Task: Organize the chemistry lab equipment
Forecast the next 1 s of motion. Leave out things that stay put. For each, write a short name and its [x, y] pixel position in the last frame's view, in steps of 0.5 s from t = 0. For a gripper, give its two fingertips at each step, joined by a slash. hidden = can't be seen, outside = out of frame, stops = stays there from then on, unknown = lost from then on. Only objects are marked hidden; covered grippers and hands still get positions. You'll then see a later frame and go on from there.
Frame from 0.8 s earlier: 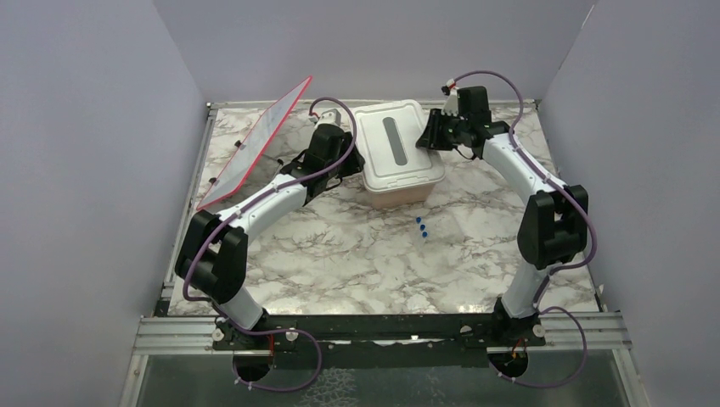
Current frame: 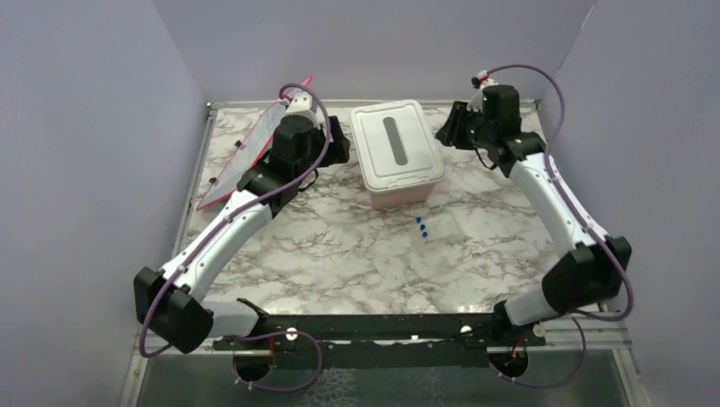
robot's left gripper: [318, 144]/[346, 142] [280, 185]/[316, 185] [243, 183]/[283, 185]
robot's right gripper: [437, 135]/[448, 137] [472, 177]/[496, 183] [506, 174]/[542, 187]

